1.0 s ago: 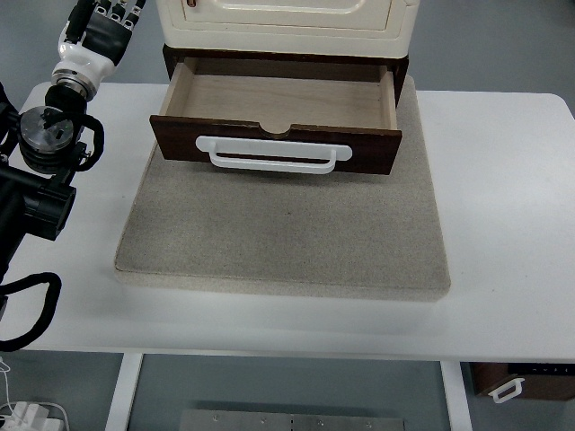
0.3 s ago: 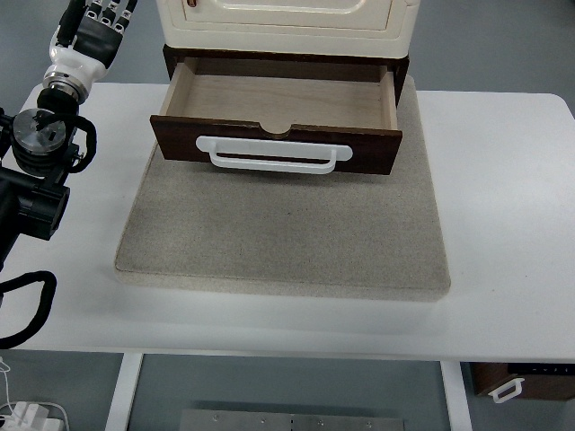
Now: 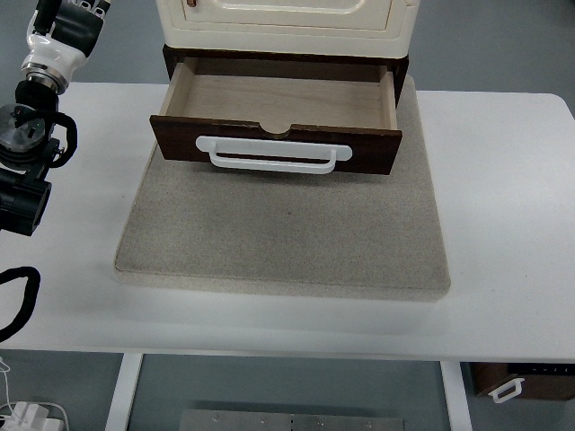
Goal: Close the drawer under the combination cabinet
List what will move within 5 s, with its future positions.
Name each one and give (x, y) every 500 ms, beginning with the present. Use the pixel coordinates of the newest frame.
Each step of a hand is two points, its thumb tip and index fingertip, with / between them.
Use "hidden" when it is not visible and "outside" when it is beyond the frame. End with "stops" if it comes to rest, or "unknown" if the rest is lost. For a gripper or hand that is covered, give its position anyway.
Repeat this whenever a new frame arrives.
dark wooden drawer with white handle: (278, 116) (278, 116) (278, 116) (278, 116) (278, 116) (278, 116) (278, 116) (279, 112) (280, 102) (282, 93) (284, 86)
black and white robot hand: (52, 0)/(77, 0) outside outside outside (281, 261)/(366, 165) (260, 318)/(334, 257) (261, 279)/(322, 224) (267, 250)/(320, 198) (271, 222)/(315, 171) (280, 187)/(311, 136) (282, 168)/(307, 115)

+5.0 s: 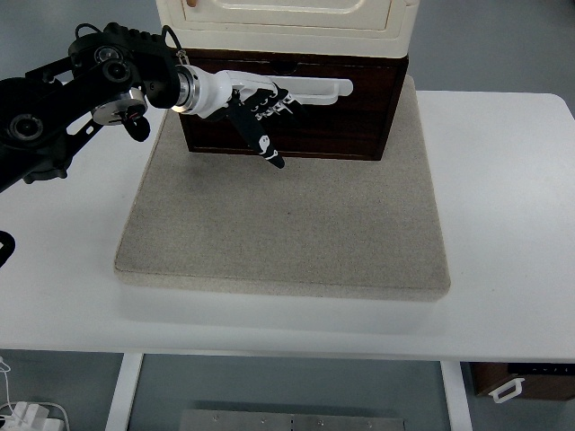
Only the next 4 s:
black and white robot hand: (282, 167)/(306, 114) (281, 160)/(309, 105) (331, 170)/(385, 104) (357, 43)/(395, 0) outside outside outside outside (57, 1)/(78, 0)

